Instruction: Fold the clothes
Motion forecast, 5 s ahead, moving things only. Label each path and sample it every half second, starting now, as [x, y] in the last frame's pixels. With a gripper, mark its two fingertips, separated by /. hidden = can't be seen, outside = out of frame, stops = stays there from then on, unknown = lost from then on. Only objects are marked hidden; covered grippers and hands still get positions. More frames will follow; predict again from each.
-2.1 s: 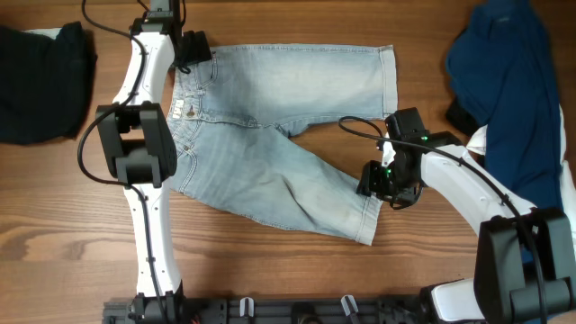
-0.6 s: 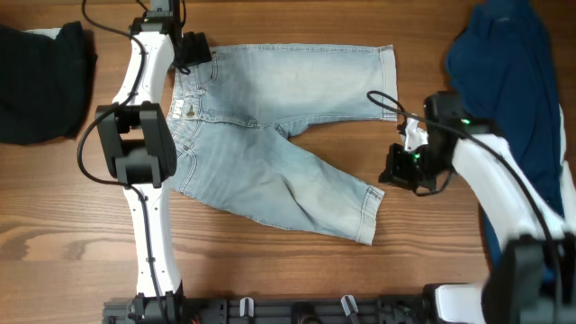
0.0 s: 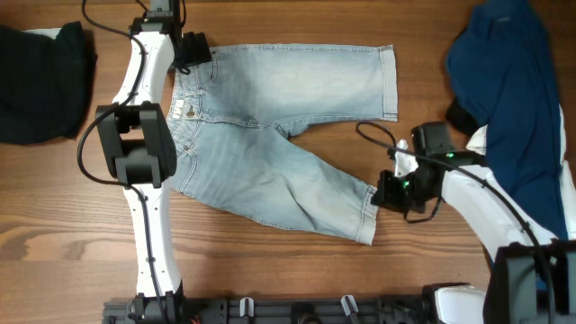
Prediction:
light blue denim shorts: [277, 137] [277, 137] [281, 137] [288, 132] [292, 129] stops
robot's left gripper: [169, 65]/[205, 56] [169, 65]/[205, 56] [169, 66]/[205, 56] [169, 66]/[205, 56] [165, 61]/[203, 51] [150, 89]/[198, 79] [164, 139]/[211, 127] [186, 178]/[212, 153] [185, 188]/[203, 159] [190, 190]/[197, 173] [192, 180]/[193, 180]
robot's right gripper: [372, 203]/[373, 203] [359, 198]/[360, 198] [368, 188]/[368, 188] [388, 158]/[393, 161] [389, 128]/[418, 141] [390, 136]/[429, 148] [395, 178]/[433, 198] [404, 197]/[428, 222] [407, 211]/[425, 239] [407, 214]/[425, 242] [409, 218]/[425, 244]

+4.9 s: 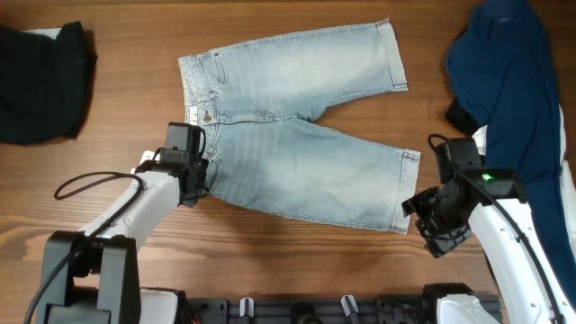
light blue denim shorts: [292, 129] [292, 129] [292, 129] [291, 130] [286, 137] [284, 148] [286, 134] [287, 121] [286, 112] [282, 112] [277, 112]
robot's left gripper: [192, 180]/[193, 180] [192, 180]/[193, 180] [192, 180]/[193, 180] [192, 184]/[192, 184] [187, 195]/[187, 195] [180, 212]/[180, 211] [180, 195]/[180, 195] [184, 147]/[184, 146] [185, 134]/[185, 133] [175, 135]/[175, 135] [161, 154]/[174, 115]
robot's right gripper: [408, 217]/[425, 245] [402, 222]/[412, 244] [387, 216]/[399, 236] [386, 220]/[387, 221] [393, 209]/[394, 210] [422, 216]/[423, 217] [415, 154]/[416, 155] [396, 105]/[397, 106] [386, 86]/[387, 86] [363, 75]/[365, 75] [346, 68]/[374, 76]

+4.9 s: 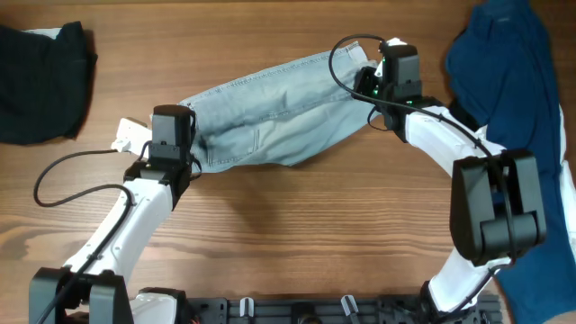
light blue denim shorts: [277, 112] [275, 112] [275, 112] [275, 112] [275, 112] [275, 112] [275, 112] [275, 112] [268, 110] [260, 109] [252, 107]
robot's left gripper: [166, 147]/[175, 123] [149, 135]/[165, 97] [156, 123]/[187, 95] [151, 143]/[180, 122] [146, 148]/[183, 127] [145, 150]/[182, 129] [142, 153]/[179, 131] [156, 161]/[191, 144] [181, 148]/[185, 147] [169, 131]/[170, 131] [157, 108]/[159, 108]
robot's right gripper: [355, 73]/[367, 77] [342, 67]/[376, 76] [342, 72]/[380, 74] [340, 75]/[379, 68] [348, 83]/[361, 80] [361, 80]/[365, 80] [359, 85]/[364, 85] [359, 85]/[364, 85] [359, 85]/[364, 85] [351, 95]/[363, 95] [353, 93]/[354, 93]

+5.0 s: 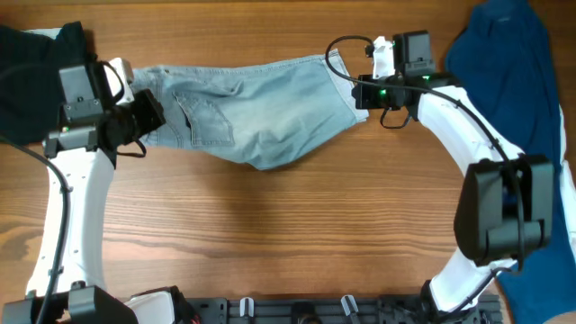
light blue denim shorts: [252, 107] [253, 105] [256, 97] [270, 88] [289, 90] [297, 90] [304, 91] stops
robot's left gripper: [157, 108]/[159, 108] [155, 89]/[156, 88] [171, 62]/[172, 62] [230, 55]/[232, 55] [293, 60]/[294, 60] [291, 66]/[329, 63] [267, 77]/[305, 71] [245, 85]/[283, 81] [245, 84]/[283, 81] [240, 88]/[278, 87] [230, 92]/[267, 94]
robot's right gripper: [353, 93]/[354, 93] [342, 96]/[343, 96] [339, 100]/[340, 100] [338, 102]/[339, 102] [338, 102]/[339, 102] [339, 99]/[339, 99] [386, 52]/[405, 58] [353, 63]/[360, 63] [347, 90]/[347, 90] [340, 84]/[367, 88] [378, 60]/[414, 65]

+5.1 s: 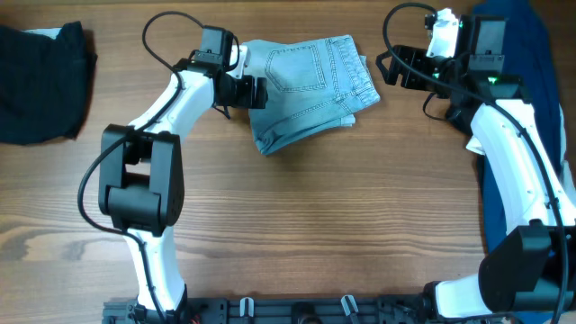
light blue denim shorts: [307, 91] [307, 91] [309, 88] [285, 84] [243, 78] [238, 77] [238, 77] [237, 77] [236, 76] [236, 75] [220, 71]
robot's left gripper: [232, 95]/[268, 98] [252, 97]/[286, 101] [274, 94]/[275, 93] [232, 89]/[233, 89] [165, 89]/[200, 80] [190, 27]/[233, 35] [240, 57]/[271, 85] [249, 79]/[271, 111] [251, 82]/[272, 113] [259, 91]/[261, 94] [249, 84]/[250, 85]

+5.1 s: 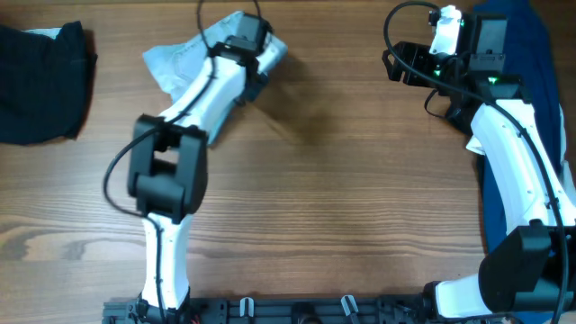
light blue denim shorts: [214, 70] [157, 36] [43, 50] hidden hidden [26, 80] [27, 82] [30, 81] [33, 78] [55, 66] [64, 61]
folded black garment: [43, 84] [43, 84] [43, 84] [43, 84] [43, 84] [43, 84] [43, 84] [43, 84] [44, 81] [56, 68] [65, 61]
robot's left gripper: [241, 76]/[242, 77] [155, 11]/[157, 11] [39, 7]/[41, 7] outside outside [56, 53]/[100, 66] [13, 34]/[64, 26] [26, 84]/[60, 60] [36, 87]/[67, 62] [71, 69]/[101, 45] [93, 69]/[118, 58]
robot's right gripper: [385, 55]/[419, 60] [385, 56]/[419, 61] [385, 53]/[418, 57] [385, 55]/[418, 59] [384, 57]/[416, 62] [383, 61]/[415, 66] [382, 63]/[414, 69] [381, 63]/[414, 69] [381, 65]/[414, 70] [381, 67]/[413, 73] [379, 56]/[418, 58]

